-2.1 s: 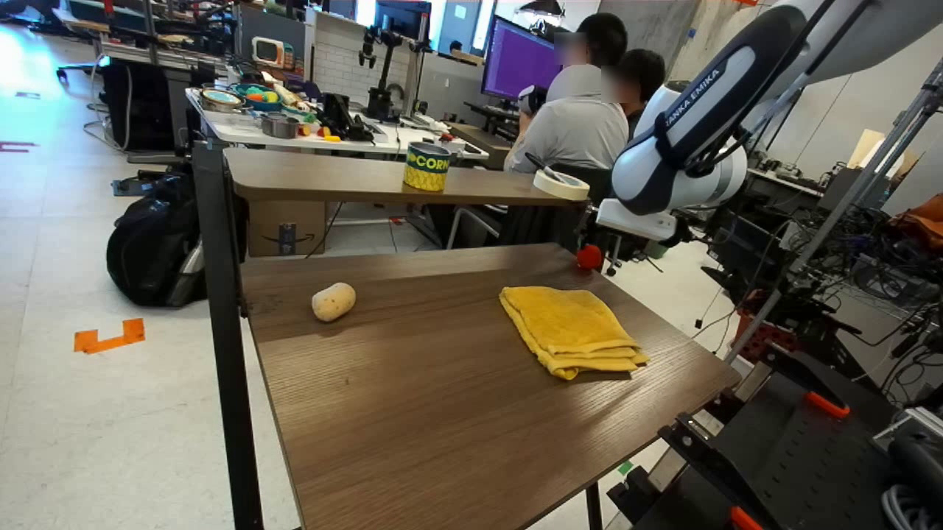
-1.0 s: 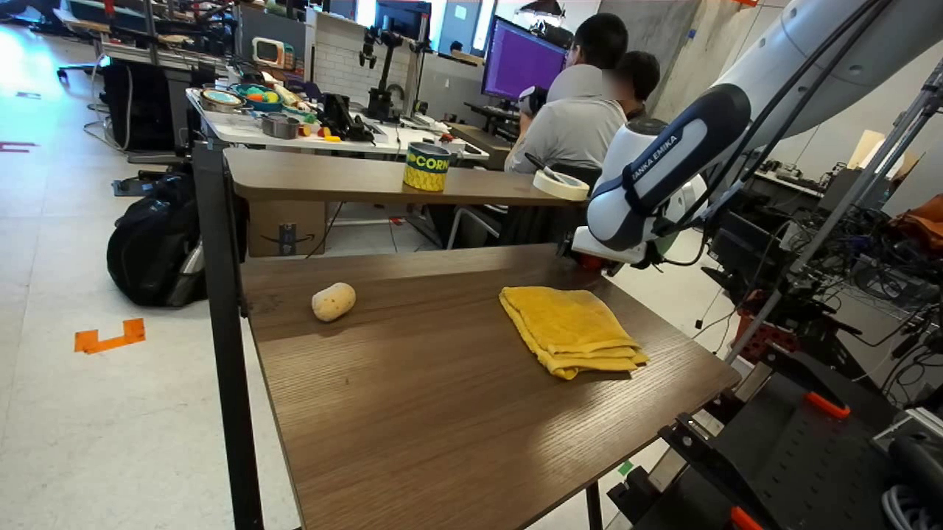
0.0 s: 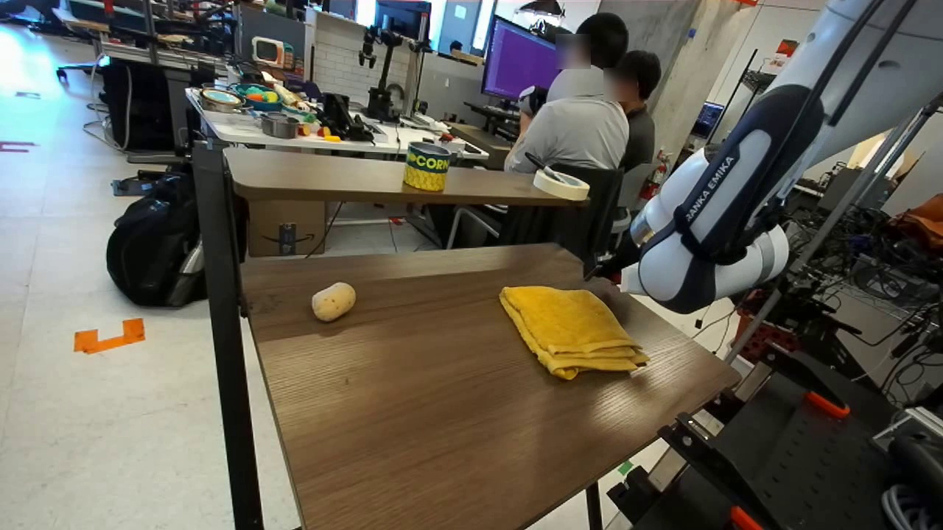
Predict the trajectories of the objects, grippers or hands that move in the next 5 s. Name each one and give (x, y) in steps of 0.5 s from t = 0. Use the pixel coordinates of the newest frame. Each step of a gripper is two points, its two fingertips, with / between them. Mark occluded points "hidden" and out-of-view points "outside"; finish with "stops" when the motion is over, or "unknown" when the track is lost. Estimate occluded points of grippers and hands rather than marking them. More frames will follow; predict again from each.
red plush tomato with green stem: (617, 274) (581, 264) (531, 292) (528, 326) (536, 346) (514, 373) (484, 399) (480, 398) (480, 407) stops
gripper: (608, 285)/(608, 285) (563, 275)/(563, 275) (503, 314)/(503, 314) (512, 342)/(512, 342) (515, 372)/(515, 372) (488, 407)/(488, 407) (463, 434)/(463, 434) (487, 415)/(453, 438) (525, 376)/(470, 414) (535, 347)/(482, 379) (514, 325)/(458, 354)

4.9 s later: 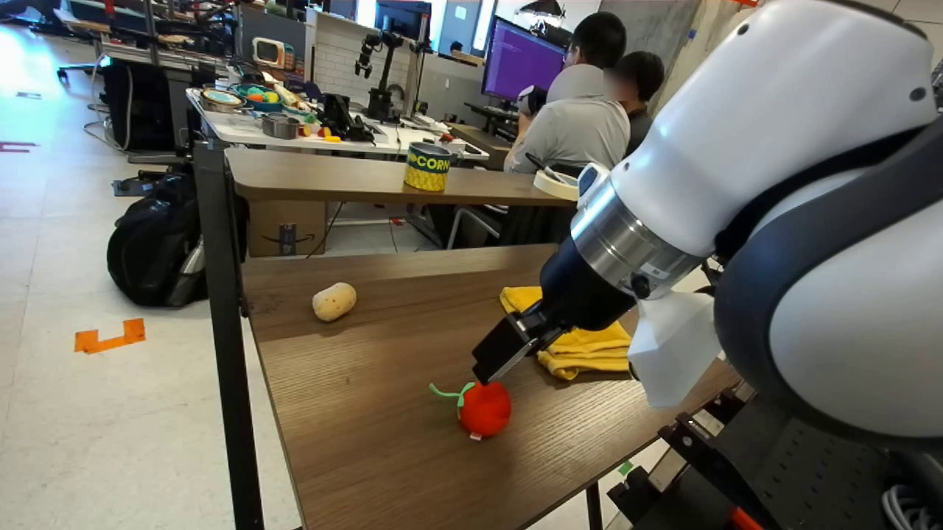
beige plush potato: (333, 302) (333, 302) (333, 302) (333, 302) (332, 302) (328, 304) (333, 308) (339, 313) (325, 321) (321, 331) (322, 333)
gripper: (533, 345)/(480, 376) (389, 263)/(296, 277) (428, 245)/(364, 247) (393, 271)/(329, 270) (322, 285)/(243, 280) (314, 289)/(234, 284) (332, 274)/(255, 271) (357, 297)/(287, 298) (343, 304)/(314, 305) (325, 315)/(303, 315) (361, 317)/(296, 322)

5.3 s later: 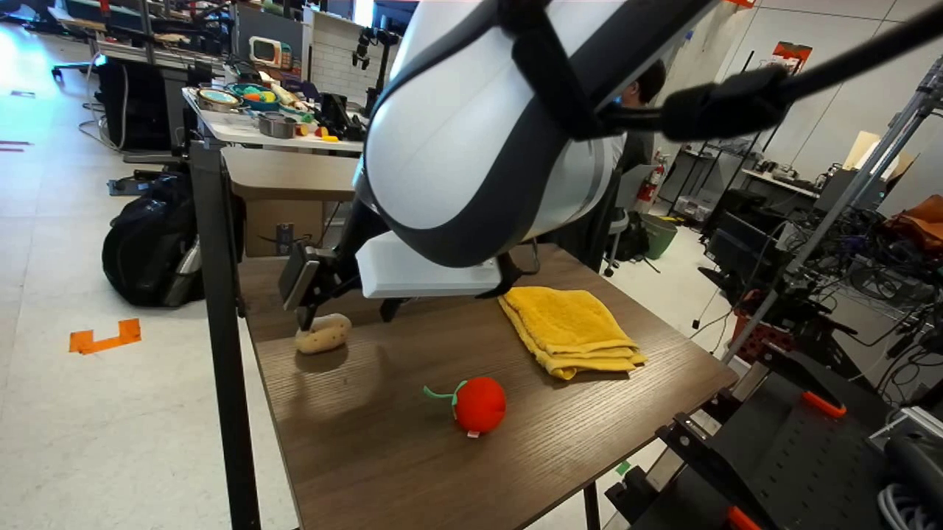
beige plush potato: (323, 333) (330, 333) (326, 329) (340, 295) (486, 251) (604, 246) (632, 231) hidden hidden hidden hidden
gripper: (383, 316)/(308, 324) (372, 329)/(328, 333) (349, 331)/(339, 332) (334, 286)/(326, 285) (503, 259)/(498, 258) (619, 249)/(614, 248) (645, 233)/(640, 232) (655, 298)/(650, 298) (651, 310)/(641, 310) (651, 302)/(611, 299) (603, 250)/(548, 234)

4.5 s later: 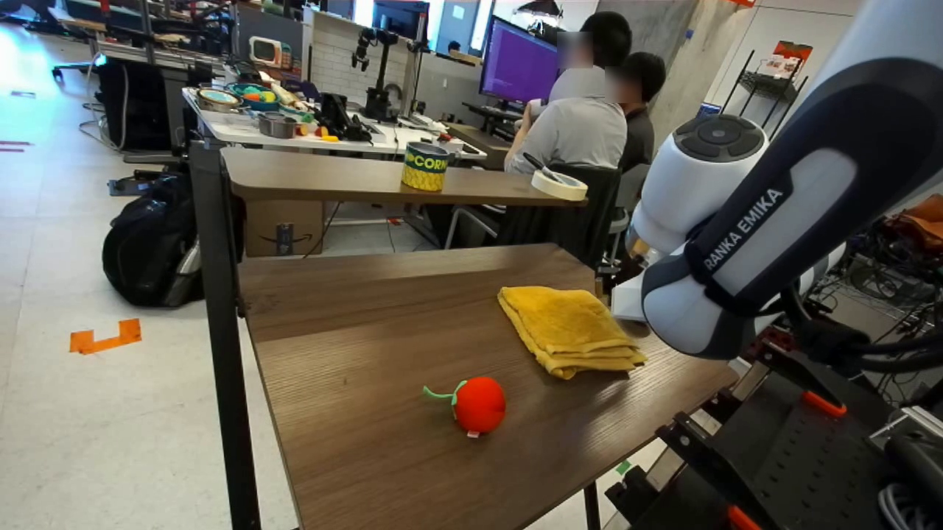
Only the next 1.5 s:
gripper: (652, 304)/(614, 301) (607, 255)/(552, 240) (511, 176)/(441, 140) (437, 13)/outside

